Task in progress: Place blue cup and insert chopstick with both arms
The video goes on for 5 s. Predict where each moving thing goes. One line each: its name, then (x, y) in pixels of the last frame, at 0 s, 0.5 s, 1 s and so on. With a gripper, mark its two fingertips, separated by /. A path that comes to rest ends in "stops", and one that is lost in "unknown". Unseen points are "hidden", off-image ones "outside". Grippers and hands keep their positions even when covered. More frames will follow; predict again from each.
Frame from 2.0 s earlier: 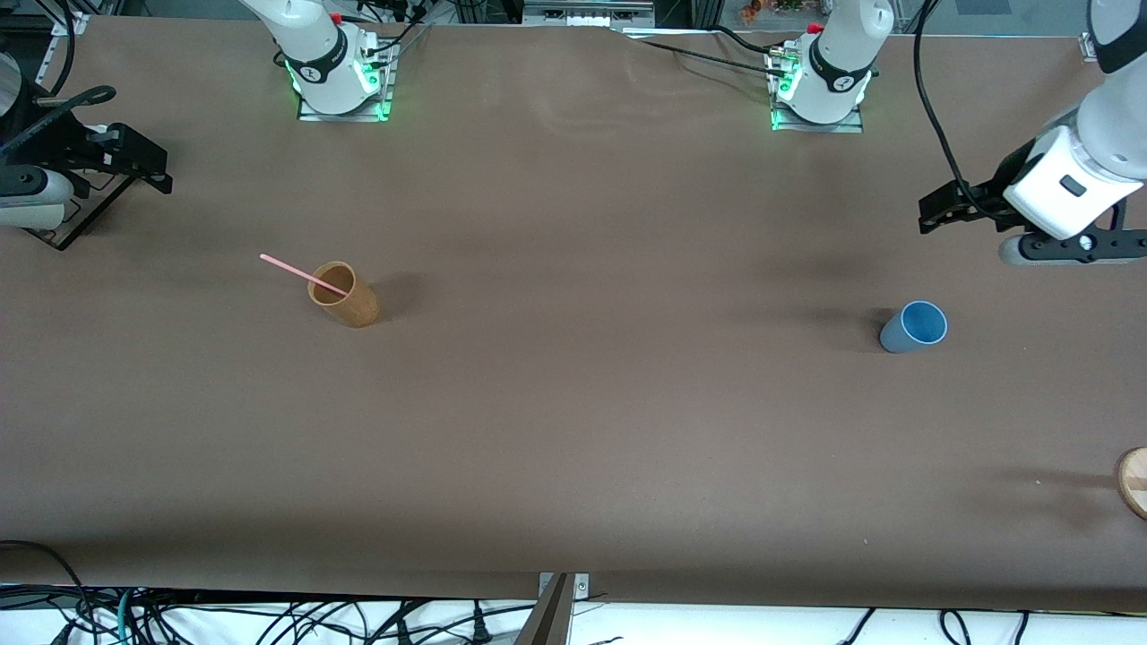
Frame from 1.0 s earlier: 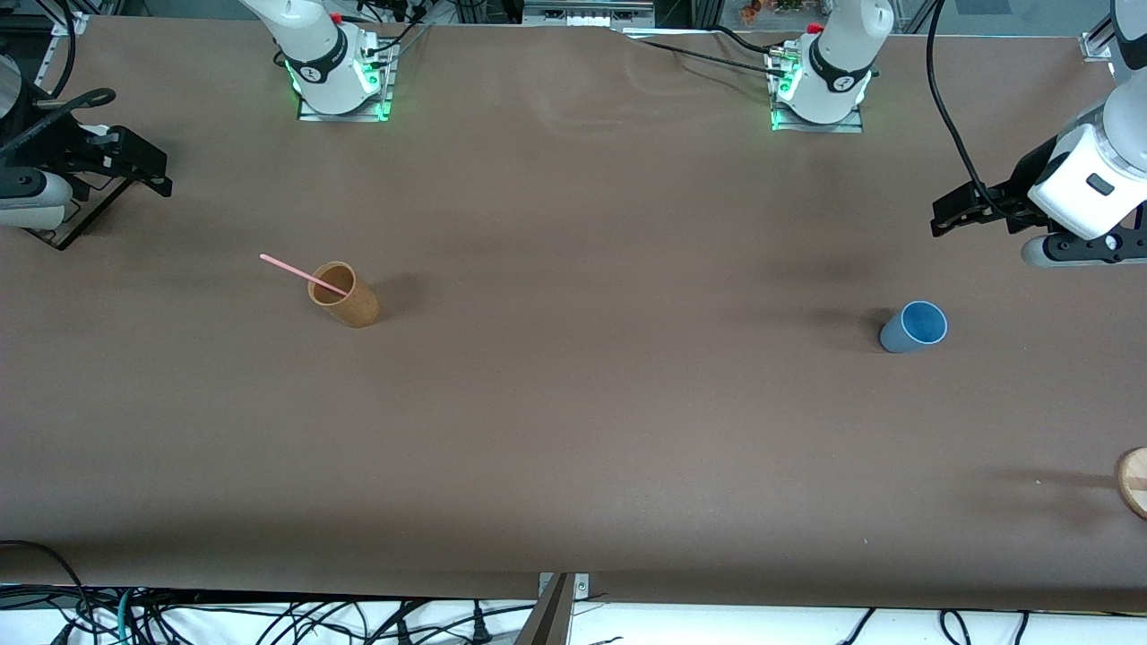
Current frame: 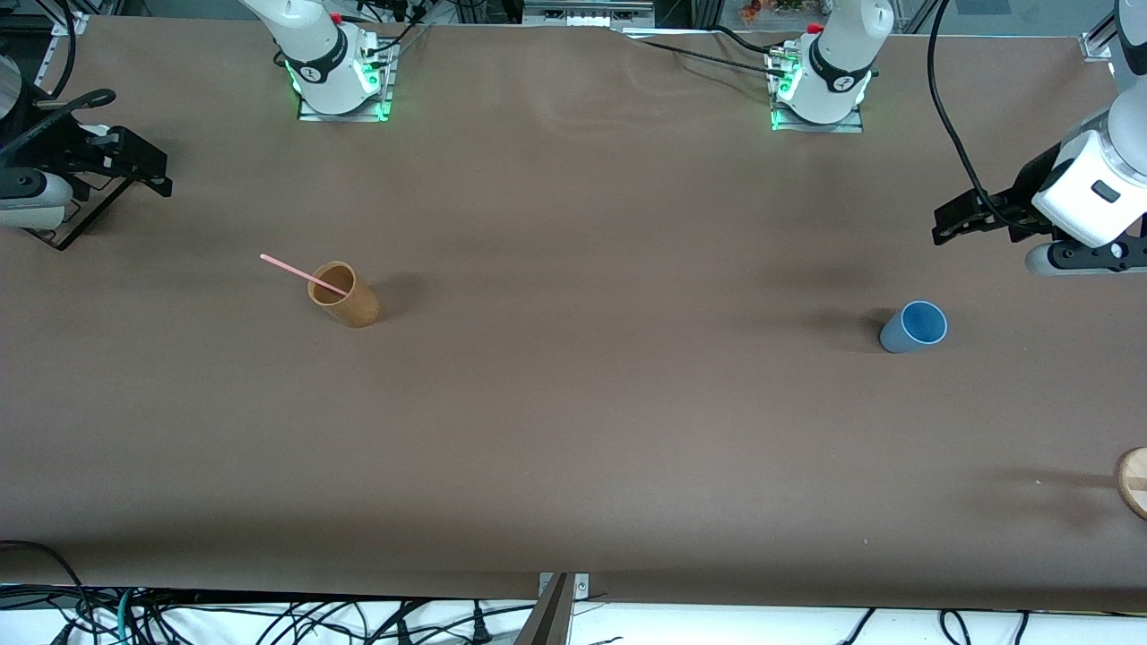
blue cup: (914, 326) (914, 326) (914, 326) (914, 326) (914, 326) (914, 326) (914, 326) (914, 326) (838, 319) (742, 311) (643, 299)
robot's left gripper: (937, 236)/(1008, 234) (938, 243)/(1008, 240) (938, 243)/(1009, 240) (927, 248)/(997, 246) (920, 303)/(981, 301) (958, 327)/(1014, 329) (925, 324)/(975, 327) (923, 322)/(957, 324) (942, 318)/(945, 318) (824, 329)/(827, 330) (642, 291)/(645, 291)
robot's right gripper: (91, 194)/(166, 189) (91, 194)/(166, 190) (91, 194)/(166, 190) (91, 194)/(166, 190) (91, 194)/(166, 190) (90, 195)/(166, 191) (89, 195)/(165, 191) (89, 195)/(165, 191) (92, 198)/(167, 194) (95, 197)/(169, 191) (116, 210)/(186, 199)

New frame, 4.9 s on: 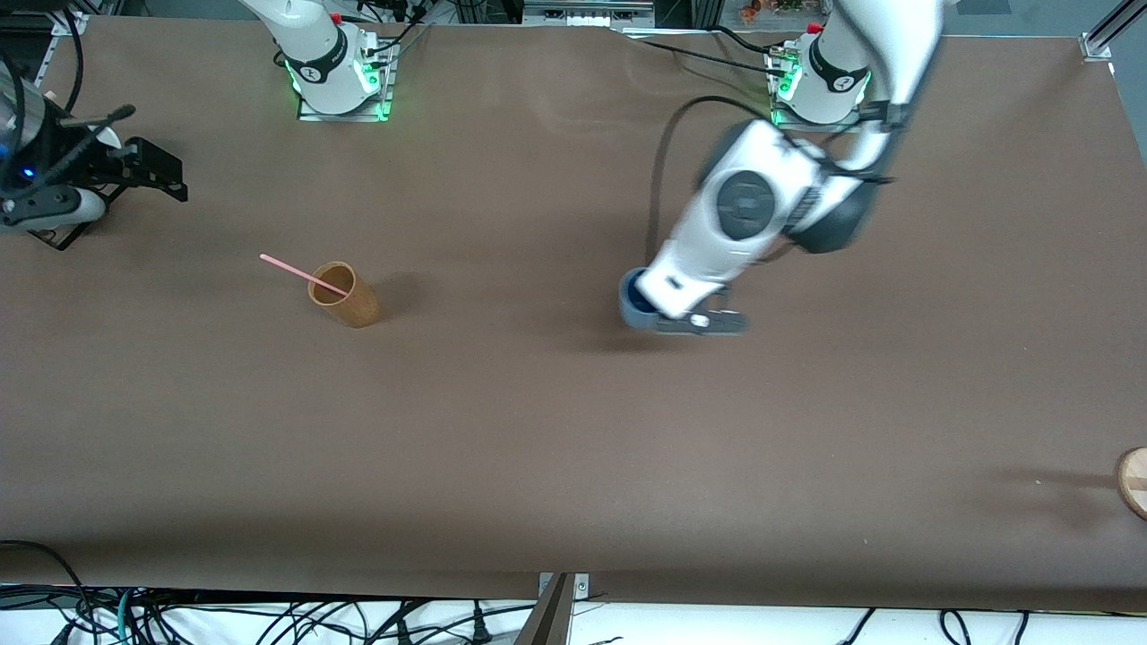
blue cup: (643, 299) hidden hidden hidden (572, 296) stops
pink chopstick: (312, 279) (312, 279) (312, 279) (312, 279) (312, 279) (312, 279) (312, 279) (311, 280) (308, 283) (283, 258) (314, 246)
robot's left gripper: (663, 294)/(666, 294) (591, 287)/(594, 287) (581, 291)/(592, 289) (571, 304)/(616, 298) (661, 322)/(720, 320) (816, 320)/(884, 312) (949, 261)/(1024, 261) (970, 236)/(1046, 236) (969, 224)/(1043, 224) stops
robot's right gripper: (110, 205)/(182, 195) (149, 255)/(214, 245) (205, 285)/(262, 275) (251, 276)/(305, 260) (273, 289)/(314, 253) (279, 294)/(310, 254) (291, 296)/(315, 262) (300, 287)/(310, 273) (303, 283)/(305, 279) (257, 253)/(260, 248) (262, 224)/(266, 220)

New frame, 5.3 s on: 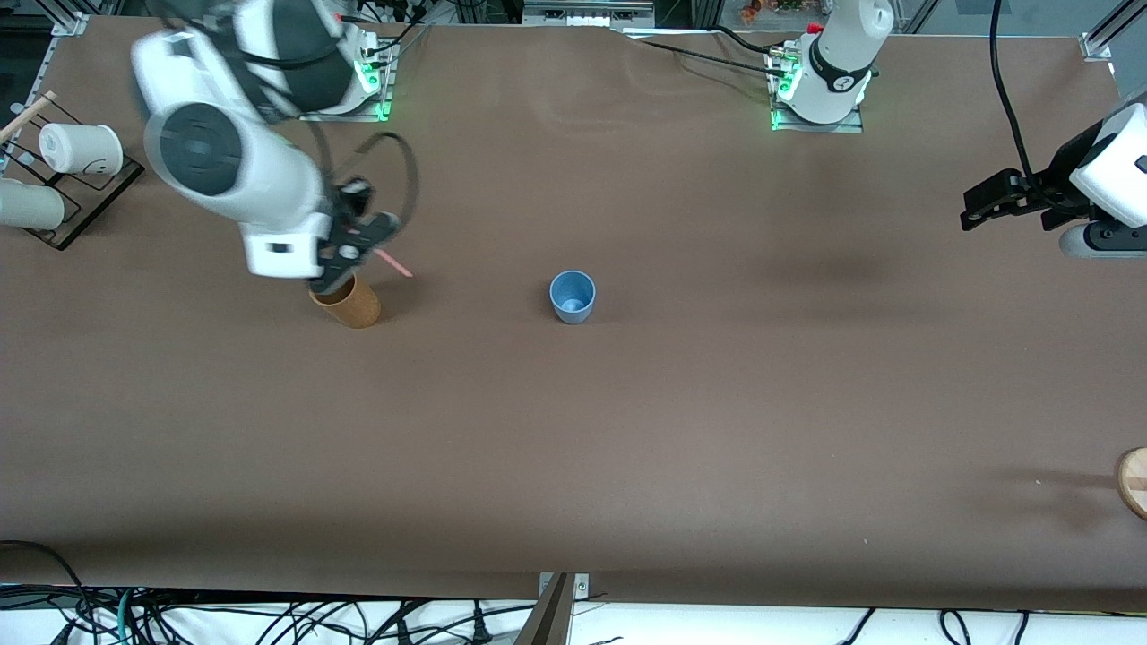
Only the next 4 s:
pink chopstick: (376, 251) (446, 254) (515, 257) (570, 260) stops
robot's right gripper: (353, 230)/(357, 226) (490, 231)/(495, 229) (561, 238)/(565, 237) (564, 239)/(569, 239) (544, 250)/(574, 245) (399, 261)/(461, 257) (186, 188)/(257, 179) (156, 187)/(229, 178) (154, 186)/(228, 177)

